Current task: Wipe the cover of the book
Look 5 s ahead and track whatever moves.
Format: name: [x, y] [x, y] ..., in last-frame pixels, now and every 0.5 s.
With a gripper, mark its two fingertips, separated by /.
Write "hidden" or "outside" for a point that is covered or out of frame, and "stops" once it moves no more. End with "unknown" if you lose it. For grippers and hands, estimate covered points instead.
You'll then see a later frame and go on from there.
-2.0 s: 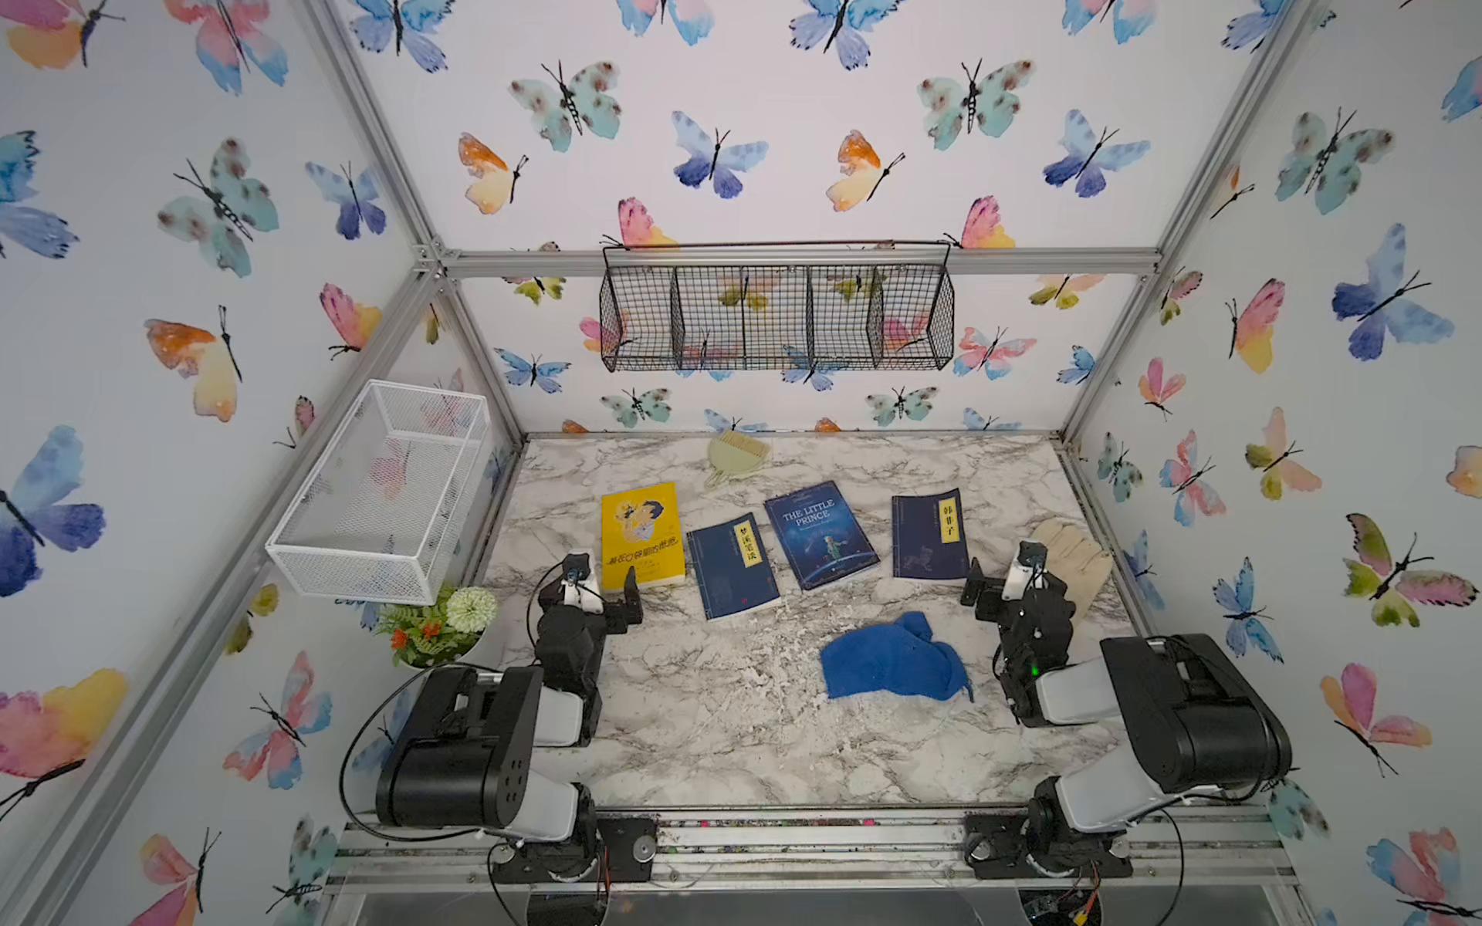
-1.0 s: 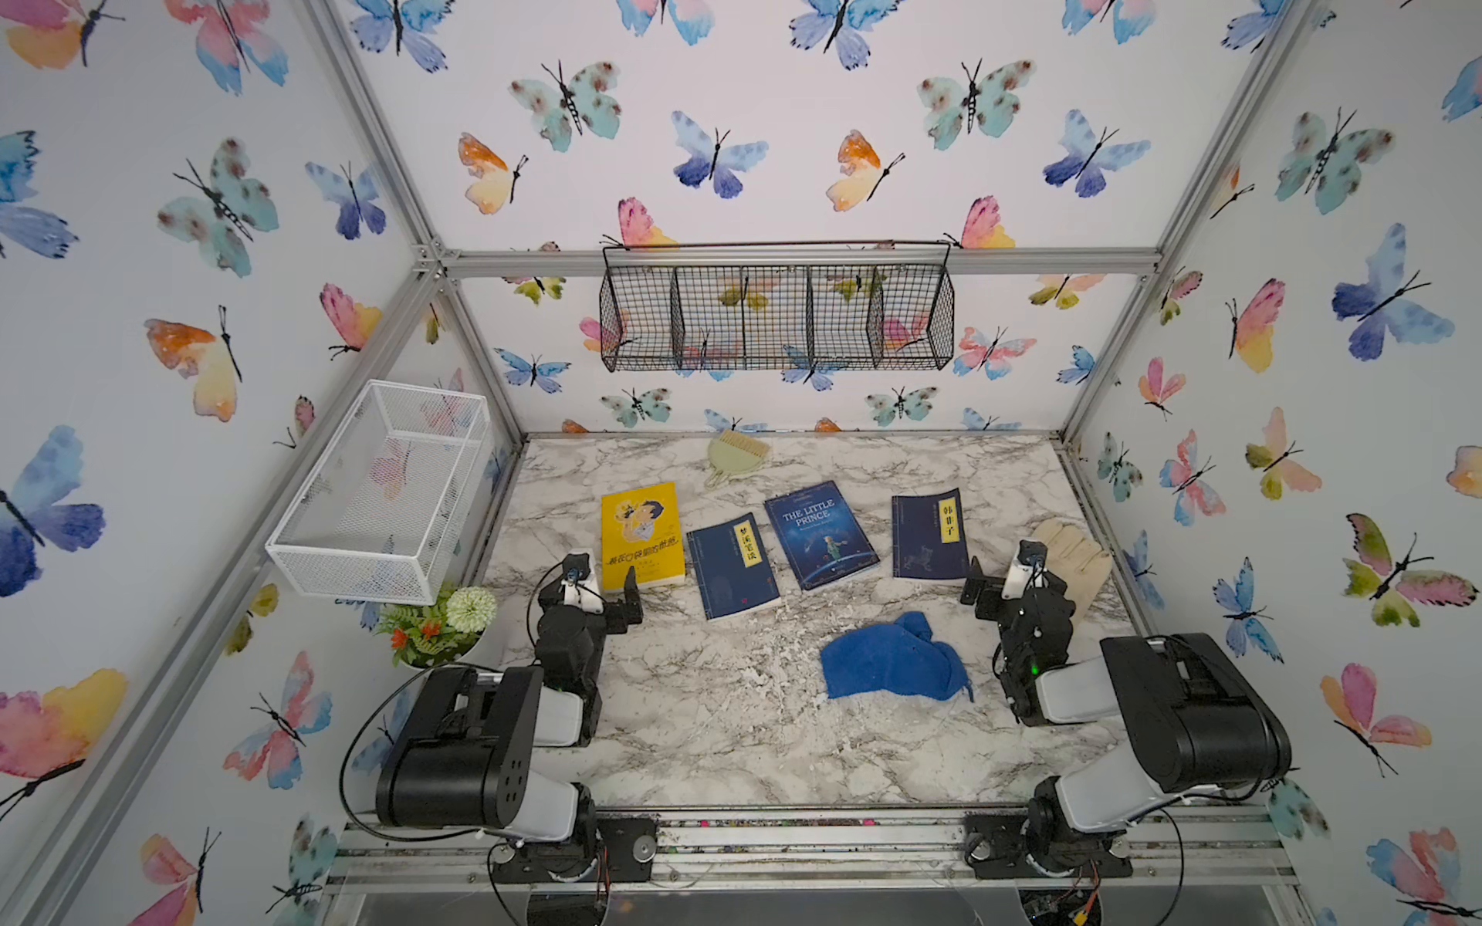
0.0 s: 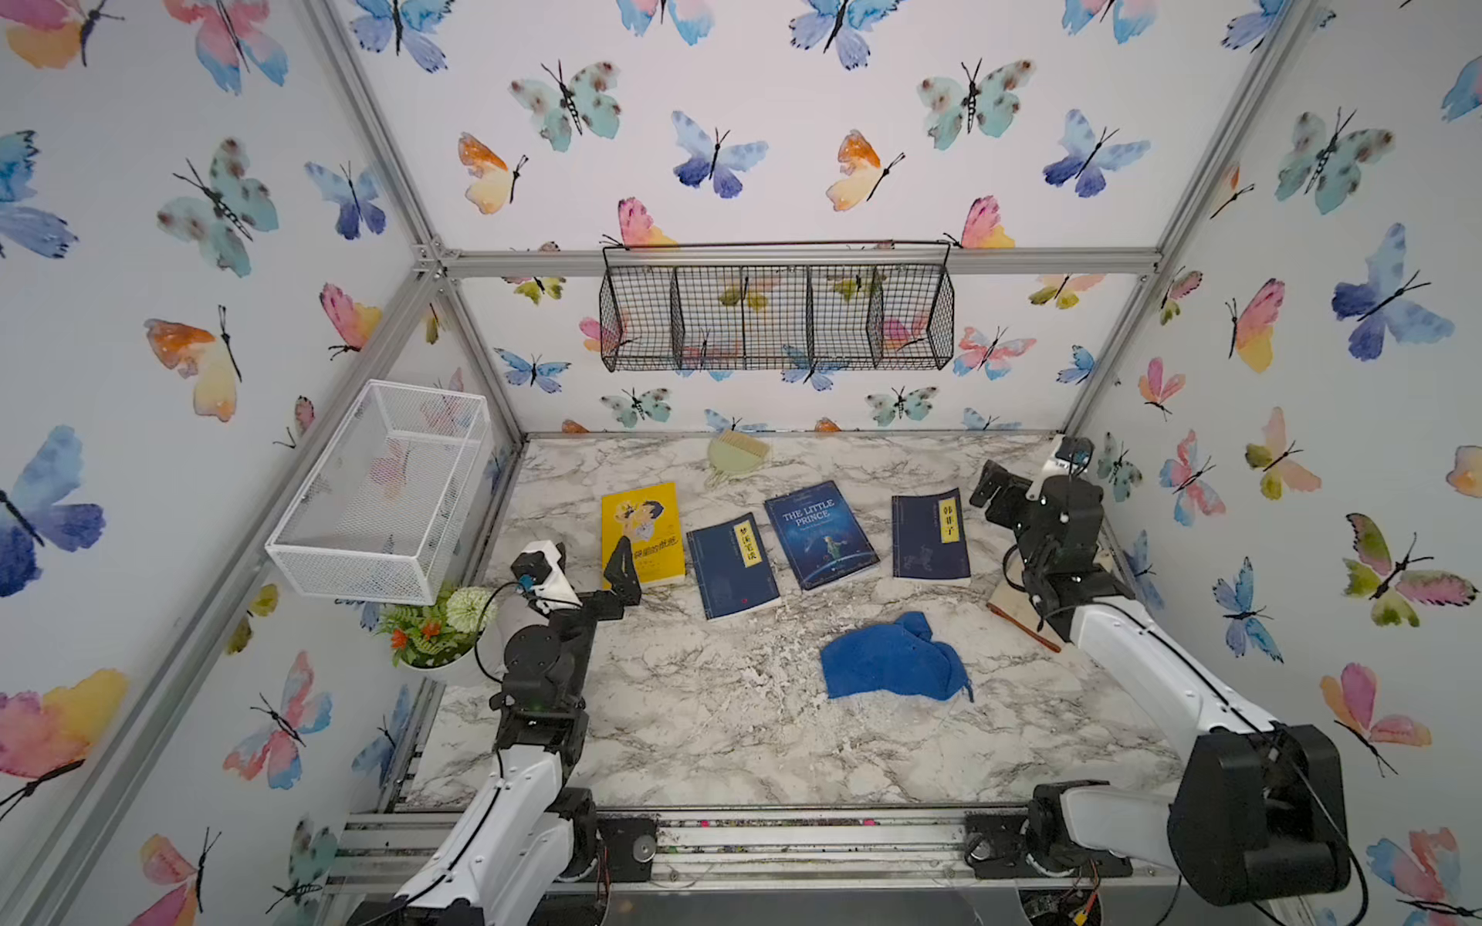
blue cloth: [894, 660] [894, 660] [894, 660] [896, 658] [906, 638] [925, 600] [944, 565] [961, 547] [973, 536] stops
robot's left gripper: [567, 546]/[626, 540] [711, 550]/[762, 554] [683, 543]/[737, 532] [656, 560]/[710, 540] [641, 571]/[691, 545] [640, 576]/[691, 550] [668, 556]/[718, 535] [753, 528]/[811, 524] [777, 520]/[813, 513] [900, 541]/[941, 547] [876, 547]/[917, 556]
robot's right gripper: [988, 465]/[1045, 486] [949, 569]/[998, 593] [913, 600]/[960, 615] [867, 645]/[911, 648] [894, 627]/[907, 628] [927, 580]/[933, 580] [960, 543]/[966, 544] [973, 529]/[979, 530] [977, 520]/[988, 525] [1002, 515]/[1012, 520] [985, 525]/[994, 529]

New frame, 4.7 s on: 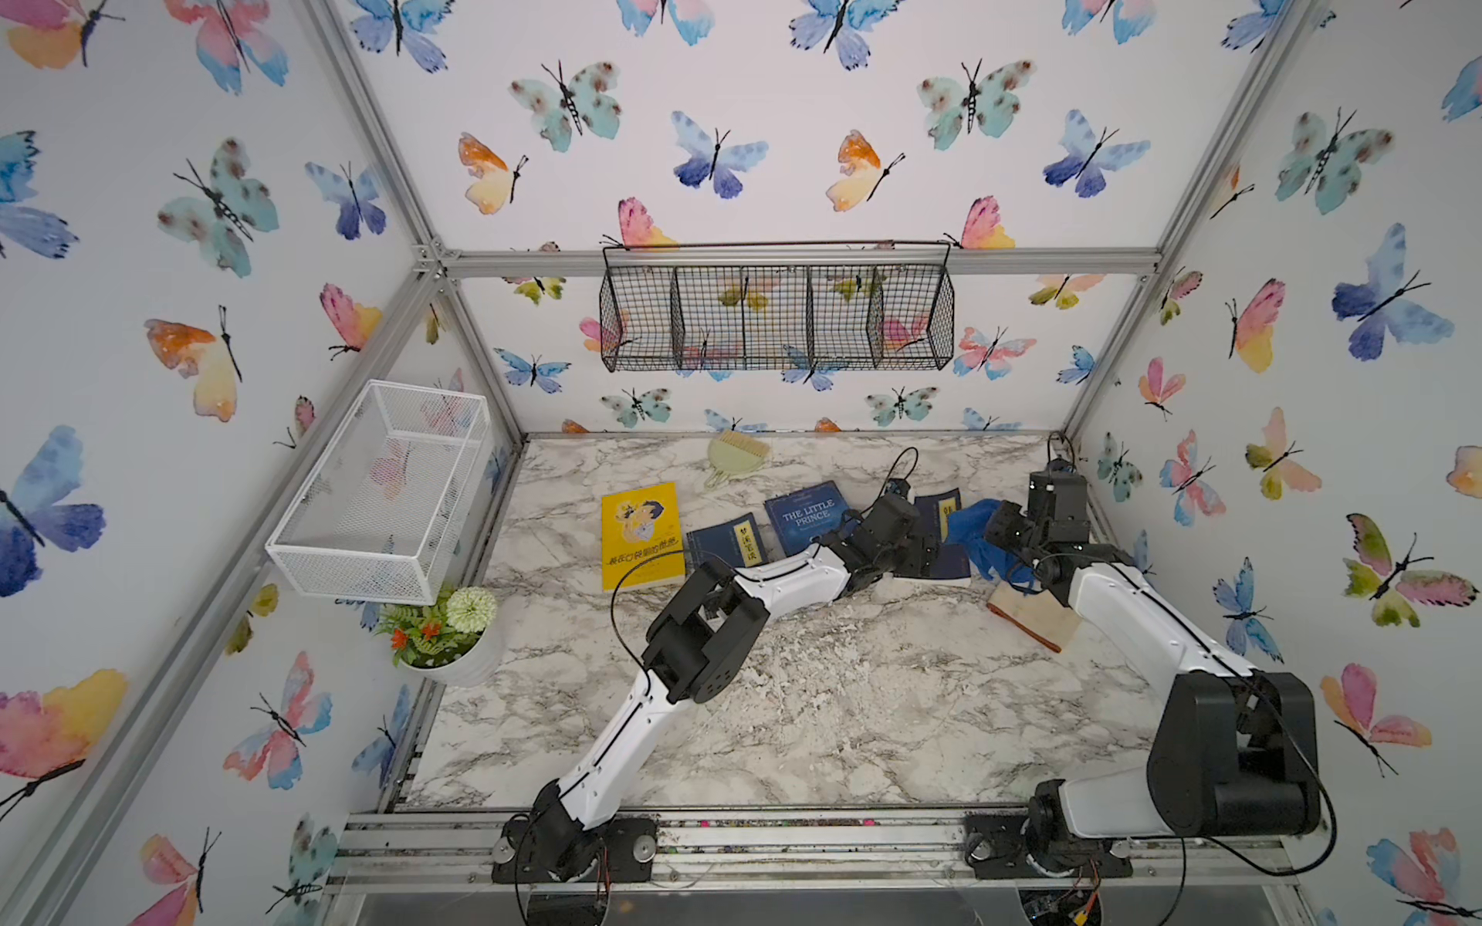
blue cloth: [991, 539] [971, 543] [963, 546] [959, 549] [946, 531] [943, 538] [945, 544] [938, 525] [945, 546] [930, 522] [935, 548]
robot's left gripper: [894, 539]/[935, 545] [869, 550]/[911, 560] [872, 553]/[913, 564] [906, 557]/[935, 565] [906, 569]/[925, 574] [905, 571]/[923, 575] [905, 571]/[922, 575] [903, 573]/[919, 576] stops
robot's right gripper: [1000, 517]/[1010, 522] [975, 524]/[983, 529] [977, 508]/[981, 510] [959, 527]/[964, 529] [950, 537]/[953, 539] [944, 512]/[948, 515] [951, 535]/[955, 537] [944, 515]/[947, 517] [945, 535]/[948, 538] [935, 512]/[938, 514] [934, 534]/[938, 536]

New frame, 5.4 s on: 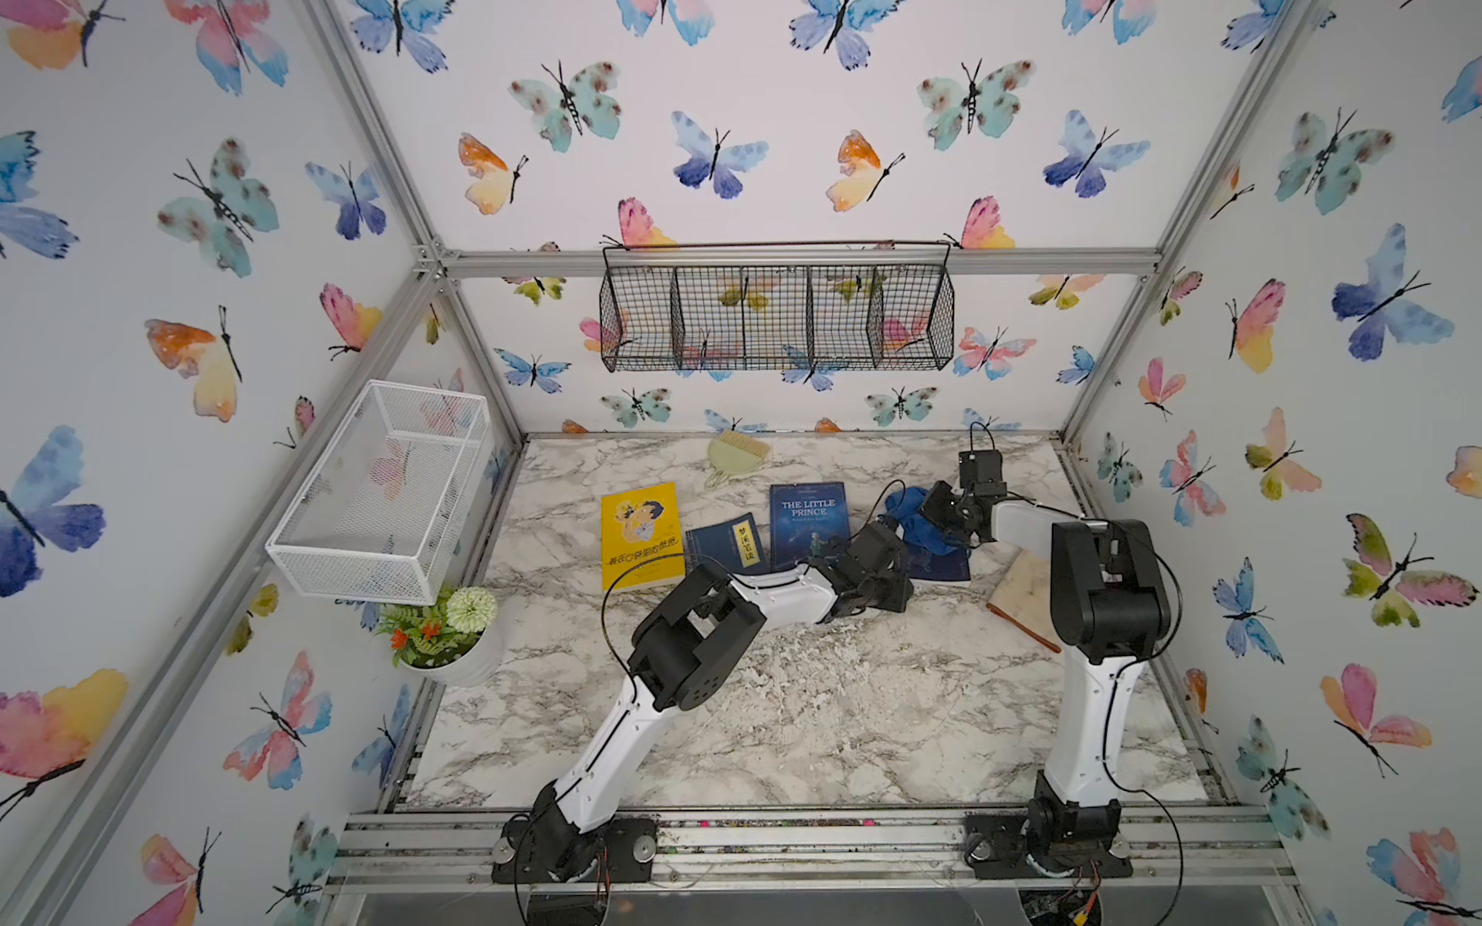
blue cloth: [922, 519] [934, 547] [937, 552] [939, 552] [935, 550] [932, 548] [930, 547] [923, 536] [916, 523] [923, 535] [926, 541]
robot's left gripper: [892, 583]/[910, 586] [884, 551]/[907, 553] [878, 559]/[897, 561] [886, 558]/[900, 559] [889, 562]/[900, 564] stops
robot's right gripper: [926, 510]/[929, 512] [935, 539]/[938, 541] [945, 541]/[948, 544] [941, 540]/[944, 543] [924, 504]/[927, 507] [923, 532]/[926, 534] [917, 518]/[920, 520] [915, 508]/[918, 511] [920, 533]/[923, 536] [912, 498]/[915, 500] [923, 537]/[926, 540]

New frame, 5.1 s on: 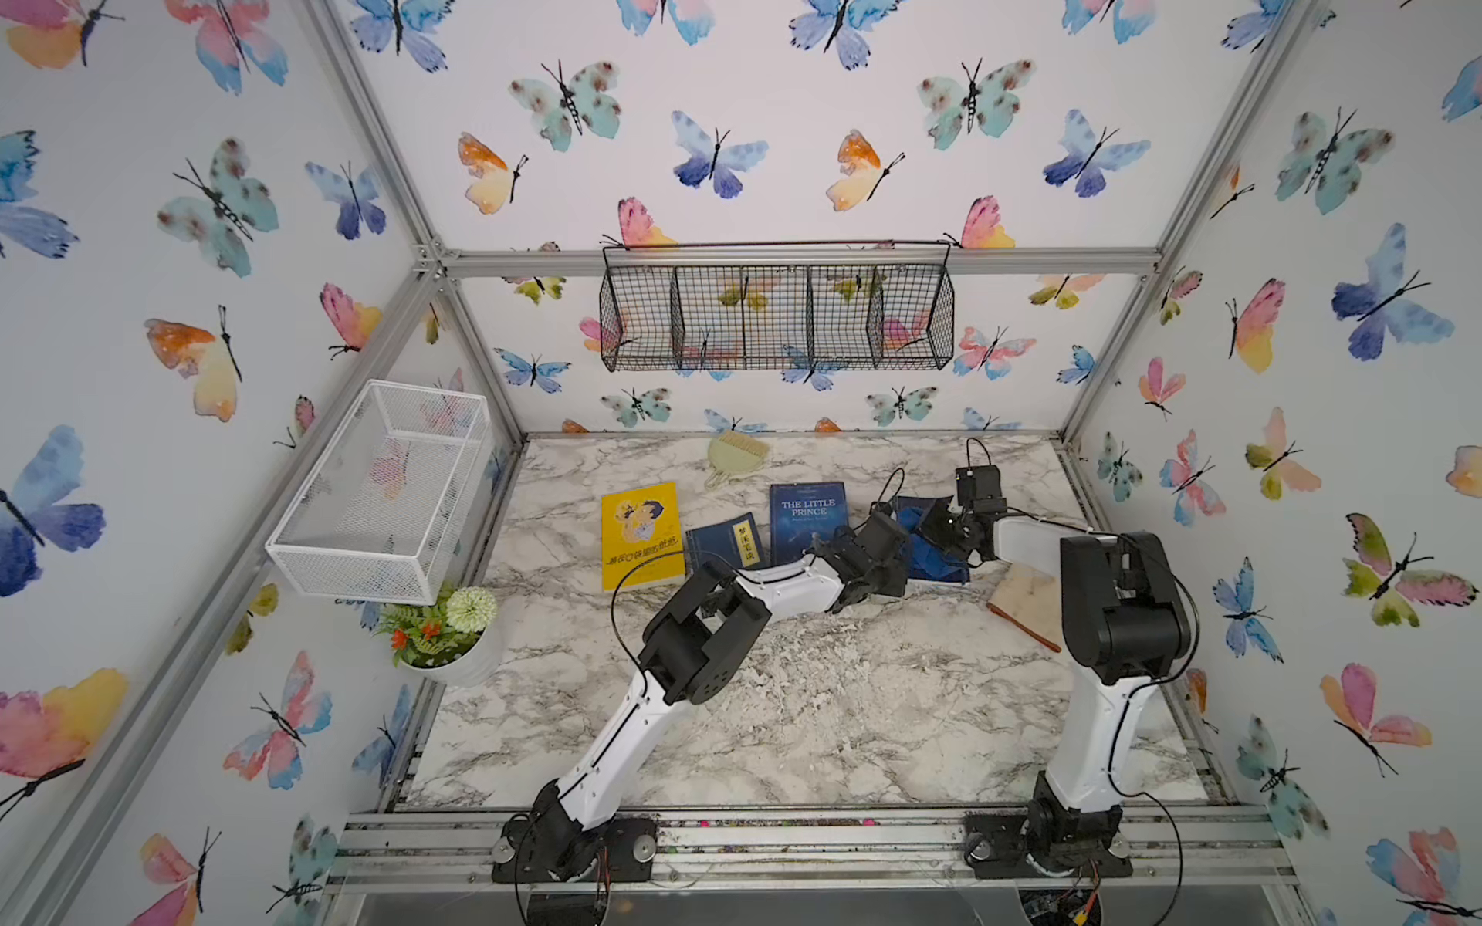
blue cloth: [926, 542] [917, 524] [925, 542] [927, 550] [908, 507] [924, 527] [936, 542] [942, 546] [945, 534] [927, 521] [874, 513]
robot's left gripper: [888, 571]/[898, 572] [888, 573]/[898, 574] [888, 573]/[898, 575] [888, 574]/[899, 576] [889, 575]/[899, 576] [889, 575]/[899, 577] [890, 577]/[901, 578] [891, 577]/[902, 579] [876, 592]/[891, 594] [802, 542]/[819, 541] [777, 536]/[803, 532]
robot's right gripper: [921, 529]/[924, 531] [916, 523]/[919, 525] [910, 515]/[913, 517] [913, 542]/[916, 544] [912, 496]/[915, 499] [928, 531]/[931, 533] [939, 505]/[942, 507] [945, 532]/[948, 534] [953, 524]/[957, 527] [930, 507]/[933, 509] [880, 497]/[884, 498]

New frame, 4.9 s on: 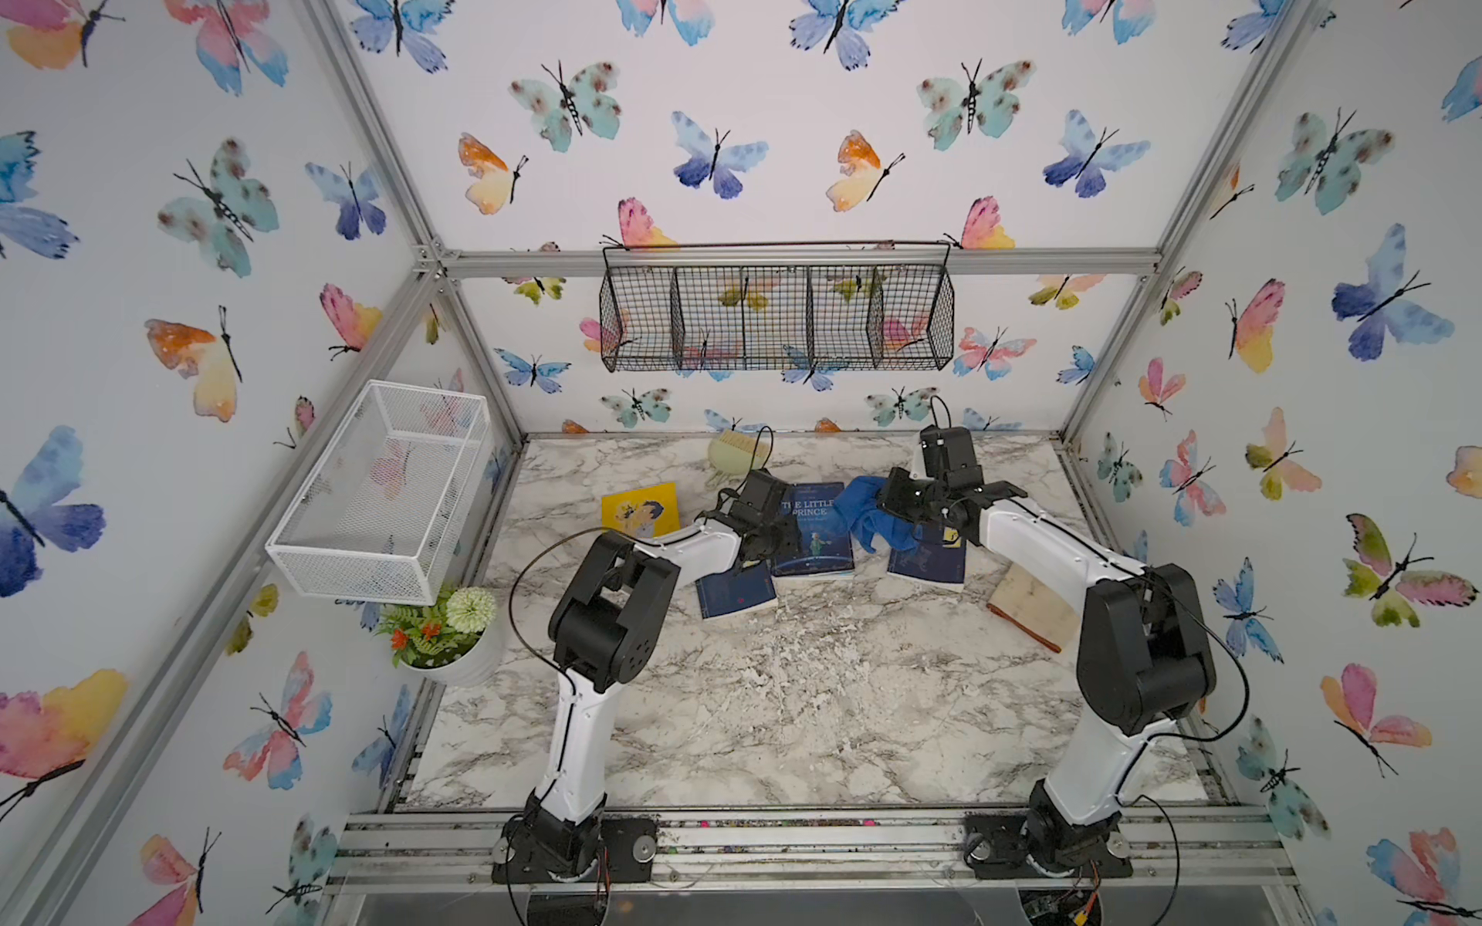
blue cloth: [873, 512] [877, 519] [880, 525] [875, 528] [841, 532] [826, 510] [848, 542] [835, 522] [860, 550] [851, 537] [845, 525]
blue Little Prince book: [811, 528] [811, 528] [812, 528] [838, 532] [831, 532] [839, 533] stops
robot's left gripper: [775, 539]/[800, 535] [772, 534]/[801, 533] [767, 544]/[795, 544] [796, 547]/[815, 549] [799, 558]/[813, 559] [800, 562]/[813, 562] [804, 569]/[815, 569] stops
robot's right gripper: [878, 493]/[881, 495] [882, 502]/[886, 504] [881, 508]/[885, 509] [873, 509]/[876, 510] [831, 521]/[835, 523] [823, 494]/[826, 495] [843, 538]/[846, 539] [830, 499]/[834, 500] [851, 547]/[855, 547] [834, 498]/[838, 498] [854, 539]/[858, 540]

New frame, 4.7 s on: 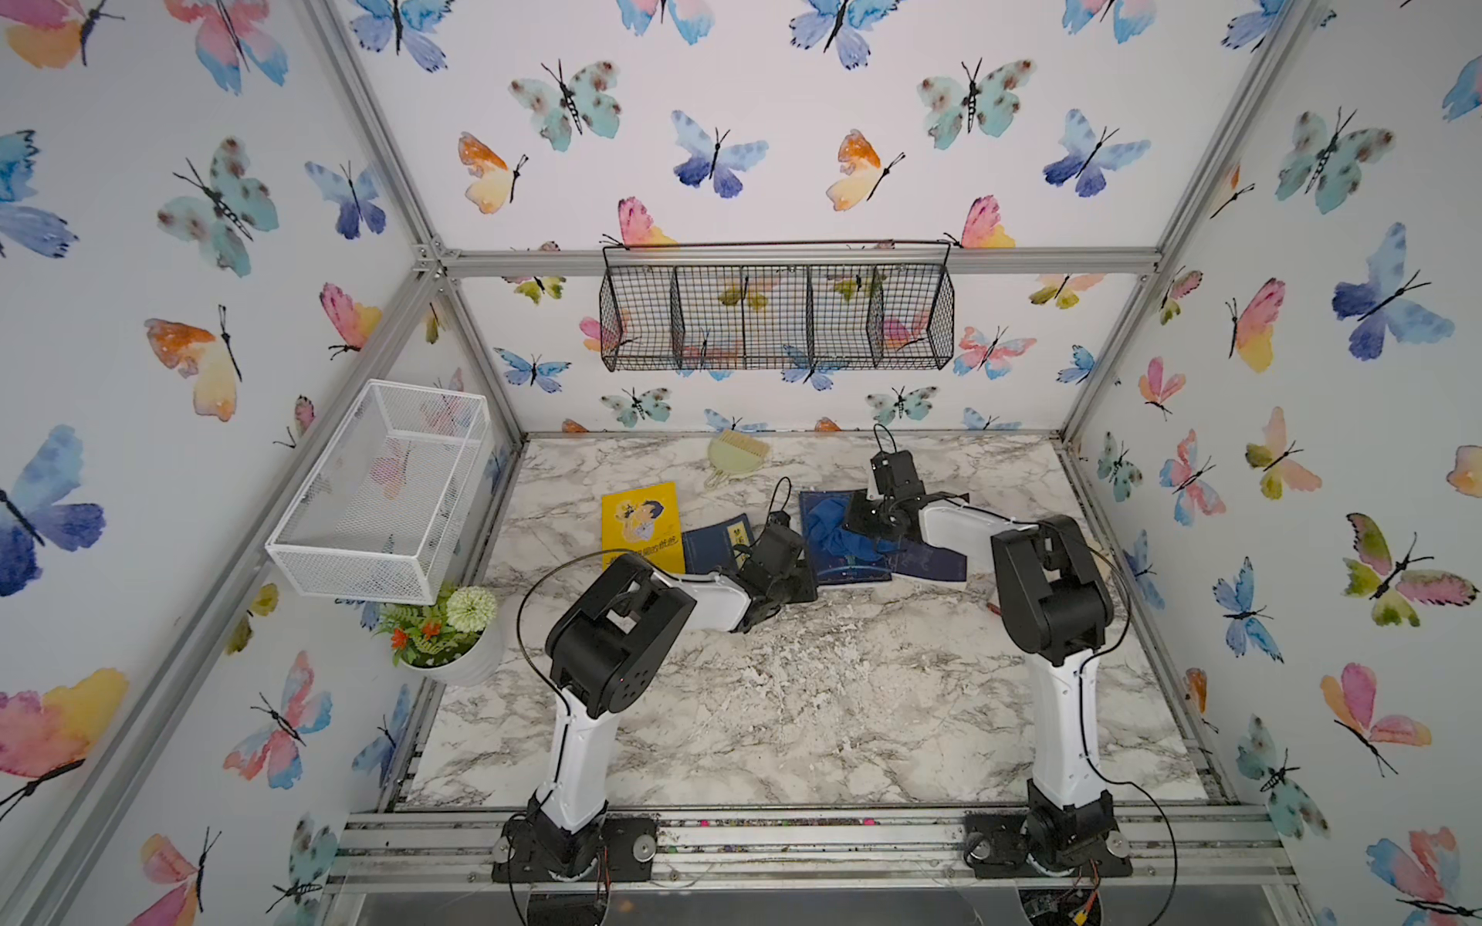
blue cloth: [852, 532] [838, 519] [857, 537] [839, 510] [851, 532] [858, 544] [882, 561] [876, 584] [845, 566] [870, 578] [864, 595]
blue Little Prince book: [845, 537] [845, 537] [845, 537] [847, 537] [854, 570] [857, 586] [858, 594] stops
robot's left gripper: [805, 579]/[815, 578] [805, 582]/[815, 581] [808, 584]/[818, 583] [808, 586]/[817, 585] [808, 590]/[818, 589] [808, 591]/[820, 590] [813, 595]/[823, 595] [805, 610]/[819, 611] [818, 627]/[827, 627] stops
robot's right gripper: [846, 522]/[850, 523] [842, 506]/[845, 507] [854, 530]/[858, 531] [844, 507]/[847, 508] [856, 514]/[860, 515] [863, 531]/[867, 532] [890, 546]/[894, 547] [868, 582]/[872, 583] [842, 554]/[846, 555] [871, 565]/[875, 565] [855, 584]/[859, 585]

